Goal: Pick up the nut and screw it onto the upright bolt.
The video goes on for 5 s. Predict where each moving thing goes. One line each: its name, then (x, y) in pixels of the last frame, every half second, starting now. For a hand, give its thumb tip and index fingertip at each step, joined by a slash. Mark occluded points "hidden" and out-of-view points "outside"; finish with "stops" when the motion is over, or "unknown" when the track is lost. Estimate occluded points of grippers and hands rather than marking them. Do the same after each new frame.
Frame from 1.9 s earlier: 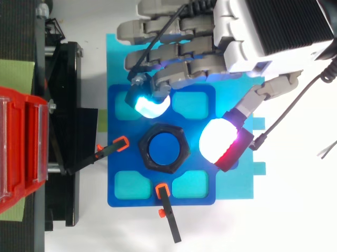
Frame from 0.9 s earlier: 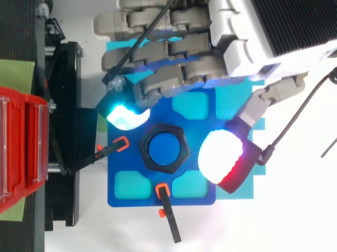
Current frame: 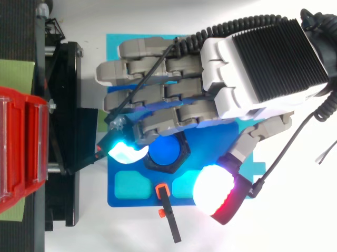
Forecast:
five-fingered robot hand: (211, 198)/(127, 153) (204, 201)/(121, 153) (199, 203)/(118, 154) (196, 202)/(120, 153) (192, 202)/(119, 154) (186, 203)/(118, 156) (183, 199)/(120, 153) (185, 187)/(129, 142) (186, 175)/(137, 131) (187, 166)/(146, 121) (190, 155)/(161, 112)

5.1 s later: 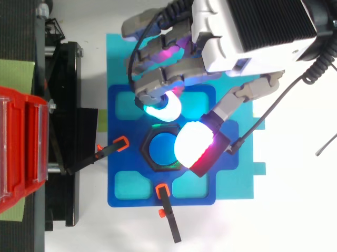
five-fingered robot hand: (191, 152)/(165, 110) (192, 159)/(133, 109) (192, 167)/(109, 114) (189, 180)/(109, 129) (189, 190)/(118, 140) (189, 182)/(130, 135) (190, 169)/(142, 125) (192, 149)/(154, 107) (196, 134)/(144, 90) (196, 152)/(129, 107) (193, 191)/(114, 144)

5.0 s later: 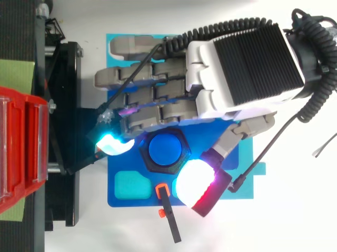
five-fingered robot hand: (193, 191)/(114, 144) (191, 194)/(123, 148) (192, 176)/(132, 133) (193, 159)/(142, 116) (194, 156)/(135, 113) (194, 167)/(129, 123) (193, 191)/(127, 146) (194, 187)/(131, 143) (195, 170)/(141, 125) (196, 158)/(157, 114) (197, 150)/(157, 104)

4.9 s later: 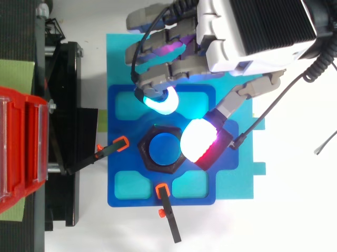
five-fingered robot hand: (196, 148)/(163, 103) (197, 161)/(134, 109) (196, 183)/(115, 127) (192, 207)/(115, 151) (191, 204)/(118, 149) (192, 192)/(128, 139) (193, 176)/(143, 124) (194, 164)/(158, 114) (197, 159)/(141, 105) (201, 167)/(115, 108) (202, 188)/(108, 130)

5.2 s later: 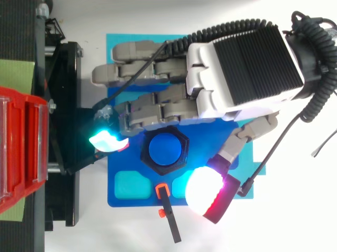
five-fingered robot hand: (202, 198)/(107, 141) (203, 203)/(118, 146) (203, 202)/(128, 143) (203, 195)/(133, 135) (200, 185)/(140, 128) (199, 178)/(144, 124) (199, 172)/(149, 120) (198, 165)/(153, 117) (198, 158)/(142, 108) (199, 158)/(129, 106) (199, 176)/(126, 123)

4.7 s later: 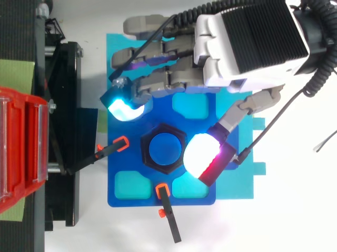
five-fingered robot hand: (200, 163)/(125, 110) (198, 185)/(127, 131) (198, 185)/(131, 131) (198, 177)/(139, 126) (198, 171)/(147, 121) (198, 170)/(151, 118) (198, 169)/(153, 117) (198, 165)/(147, 112) (199, 157)/(132, 112) (199, 167)/(128, 129) (199, 179)/(131, 138)

